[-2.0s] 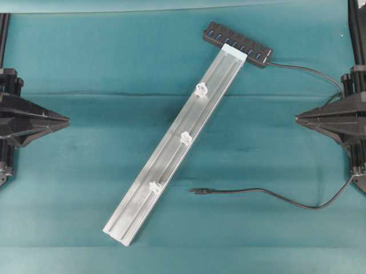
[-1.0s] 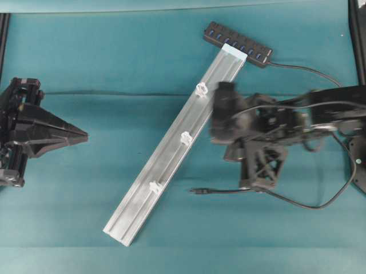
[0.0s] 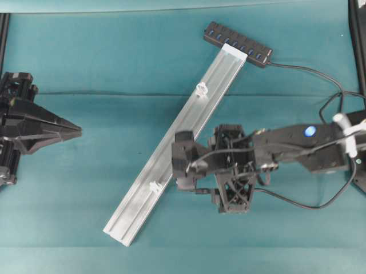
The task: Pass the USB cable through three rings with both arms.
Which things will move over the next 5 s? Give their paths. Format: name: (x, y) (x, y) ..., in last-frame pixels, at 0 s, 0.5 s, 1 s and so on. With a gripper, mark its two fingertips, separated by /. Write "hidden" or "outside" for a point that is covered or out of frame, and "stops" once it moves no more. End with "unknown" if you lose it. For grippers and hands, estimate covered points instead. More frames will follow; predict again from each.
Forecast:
black USB cable: (299, 159) (299, 159) (299, 159) (299, 159) (299, 159) (305, 149) (315, 132) (321, 113) (320, 96) (317, 88) (317, 87)
robot's left gripper: (75, 129)/(75, 129) (75, 128)/(75, 129) (74, 128)/(74, 128) (74, 129)/(74, 129) (74, 128)/(74, 128) (74, 128)/(74, 128) (72, 128)/(72, 128) (64, 125)/(64, 125) (64, 121)/(64, 121) (56, 118)/(56, 118) (57, 118)/(57, 118)
robot's right gripper: (214, 197)/(212, 162) (217, 207)/(214, 174) (219, 206)/(216, 175) (218, 202)/(216, 182) (218, 196)/(218, 190) (219, 192)/(219, 186) (231, 144)/(230, 137) (256, 75)/(255, 68) (270, 27)/(269, 21) (249, 41)/(247, 36) (244, 51)/(242, 47)

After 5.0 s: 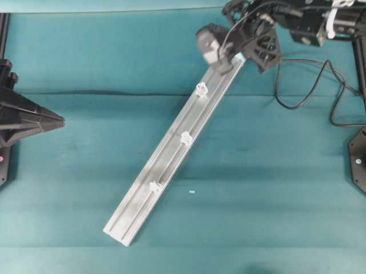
black USB cable: (317, 87) (316, 86) (314, 89) (312, 93) (311, 95) stops
robot's left gripper: (57, 118)/(57, 119) (67, 122)/(67, 122) (72, 125)/(72, 125) (72, 125)/(72, 125) (78, 123)/(77, 124) (120, 73)/(128, 107) (155, 69)/(168, 97) (179, 74)/(192, 100) (185, 77)/(199, 102) (193, 81)/(204, 100) (198, 89)/(199, 91)
robot's right gripper: (244, 51)/(242, 47) (237, 55)/(234, 51) (225, 68)/(222, 64) (219, 78)/(216, 74) (213, 84)/(211, 80) (207, 86)/(204, 82) stops

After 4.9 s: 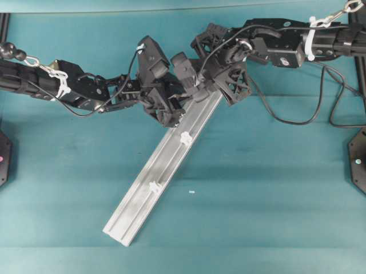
robot's left gripper: (198, 88)/(200, 91) (198, 88)/(199, 91) (194, 91)/(196, 94) (190, 102)/(192, 104) (188, 111)/(189, 114) (188, 113)/(189, 116) (188, 113)/(189, 116) (185, 115)/(186, 118) (165, 108)/(178, 135) (128, 104)/(139, 133) (108, 103)/(118, 133)
robot's right gripper: (206, 87)/(204, 83) (206, 87)/(204, 82) (214, 100)/(200, 69) (221, 102)/(210, 70) (208, 111)/(195, 79) (204, 118)/(191, 90) (197, 107)/(194, 102) (196, 103)/(194, 98) (201, 94)/(199, 90) (205, 99)/(203, 95) (208, 103)/(205, 100)

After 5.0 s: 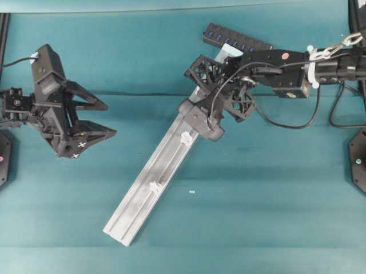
black USB cable: (306, 102) (305, 101) (304, 100) (302, 99) (301, 99) (299, 99) (298, 99) stops
robot's left gripper: (108, 103)/(118, 133) (107, 103)/(117, 133) (107, 103)/(116, 133) (107, 103)/(116, 133) (107, 103)/(116, 133) (107, 103)/(116, 133) (108, 109)/(117, 138) (122, 118)/(131, 146) (148, 121)/(159, 148) (167, 136)/(176, 163) (180, 134)/(190, 160)
robot's right gripper: (208, 103)/(205, 100) (206, 109)/(203, 107) (205, 114)/(202, 112) (204, 115)/(200, 113) (202, 122)/(198, 120) (198, 126)/(194, 123) (194, 131)/(191, 128) (190, 135)/(186, 132) stops

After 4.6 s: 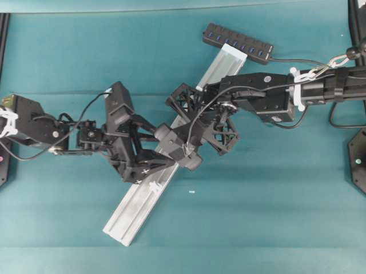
black USB cable: (296, 99) (296, 99) (296, 99) (296, 99) (295, 98) (291, 97) (289, 96) stops
robot's left gripper: (169, 135)/(178, 163) (181, 132)/(191, 156) (183, 144)/(185, 148) (183, 144)/(185, 148) (177, 150)/(179, 153) (164, 155)/(165, 158) (165, 155)/(166, 159) (165, 155)/(166, 159) (168, 156)/(169, 159) (163, 149)/(172, 171) (137, 142)/(144, 168)
robot's right gripper: (190, 136)/(186, 133) (189, 136)/(186, 133) (190, 137)/(186, 134) (191, 138)/(187, 133) (209, 150)/(189, 120) (199, 143)/(184, 109) (181, 164)/(165, 133) (178, 159)/(165, 133) (174, 149)/(172, 146) (174, 145)/(172, 141) (176, 146)/(173, 143)

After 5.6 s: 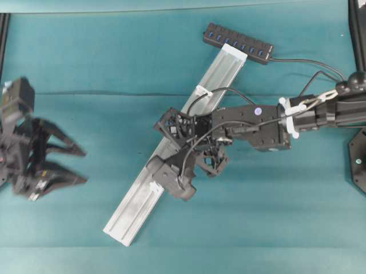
black USB cable: (284, 96) (280, 97) (276, 97) (273, 98) (272, 98) stops
robot's left gripper: (85, 153)/(86, 183) (83, 163)/(84, 194) (83, 163)/(84, 194) (84, 163)/(84, 194) (91, 163)/(89, 195) (119, 175)/(123, 203) (147, 182)/(153, 210) (153, 189)/(157, 206) (154, 195)/(155, 199) (154, 195)/(155, 199) (150, 195)/(152, 198)
robot's right gripper: (175, 155)/(173, 152) (171, 162)/(168, 159) (169, 168)/(166, 166) (159, 179)/(156, 176) (157, 187)/(154, 185) (157, 186)/(154, 184) (158, 185)/(156, 183) (159, 185)/(156, 183) (159, 186)/(156, 183) (162, 188)/(154, 181) (175, 194)/(149, 171)

